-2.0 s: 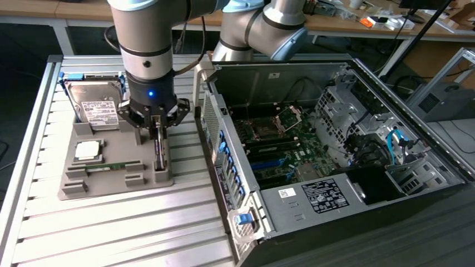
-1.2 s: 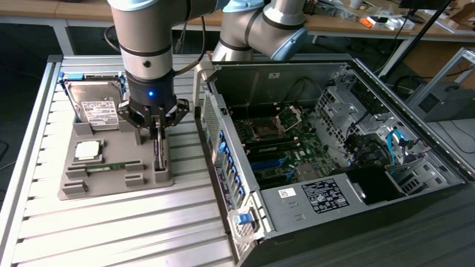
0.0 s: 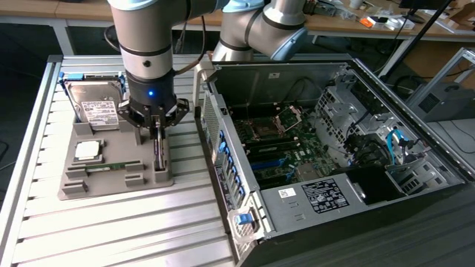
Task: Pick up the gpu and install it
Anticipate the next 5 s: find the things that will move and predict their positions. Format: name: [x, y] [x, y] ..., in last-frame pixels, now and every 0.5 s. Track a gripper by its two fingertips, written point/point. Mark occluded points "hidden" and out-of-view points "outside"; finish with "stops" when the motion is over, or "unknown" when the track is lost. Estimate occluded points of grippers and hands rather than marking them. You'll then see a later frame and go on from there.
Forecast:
graphics card with metal bracket: [158, 143] [158, 143] [158, 142] [158, 141] [158, 140] [158, 139] [157, 136] [157, 132] [157, 130] stops
gripper: [162, 135]/[154, 136] [162, 135]/[154, 135] [162, 134]/[154, 134] [162, 133]/[154, 133] [162, 132]/[153, 132] [162, 131]/[153, 131] [161, 128]/[153, 129] [161, 124]/[153, 124] stops

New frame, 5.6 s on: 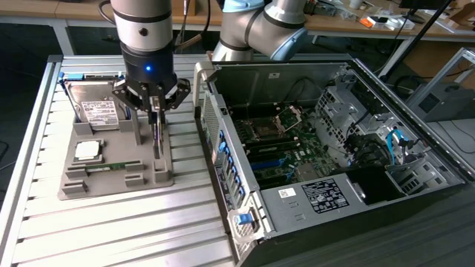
graphics card with metal bracket: [157, 127] [157, 126] [157, 125] [157, 125] [157, 124] [156, 122] [156, 121] [156, 120] stops
gripper: [161, 120]/[152, 120] [161, 119]/[152, 120] [161, 119]/[152, 119] [161, 118]/[152, 118] [161, 117]/[152, 117] [161, 116]/[152, 116] [161, 114]/[152, 115] [161, 113]/[151, 113] stops

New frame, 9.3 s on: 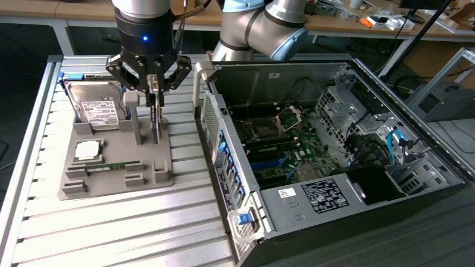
graphics card with metal bracket: [155, 108] [155, 107] [155, 107] [155, 106] [155, 105] [155, 104] [154, 102] [154, 100] [154, 98] stops
gripper: [160, 103]/[150, 103] [160, 102]/[150, 102] [160, 101]/[150, 101] [160, 100]/[150, 100] [160, 99]/[150, 99] [159, 98]/[150, 98] [159, 96]/[150, 96] [159, 94]/[150, 94] [159, 93]/[149, 93] stops

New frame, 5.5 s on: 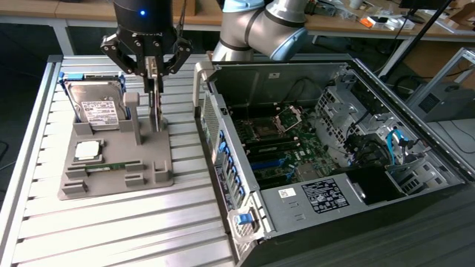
graphics card with metal bracket: [154, 93] [154, 92] [154, 90] [154, 88] [153, 86] [153, 85] [153, 83] [153, 80] [153, 78] [152, 75] [152, 72]
gripper: [159, 88]/[149, 89] [159, 87]/[149, 87] [159, 85]/[149, 86] [159, 84]/[149, 84] [159, 82]/[148, 82] [158, 80]/[148, 80] [158, 78]/[148, 78] [158, 76]/[148, 76] [158, 74]/[147, 74] [158, 71]/[147, 71] [158, 69]/[147, 69]

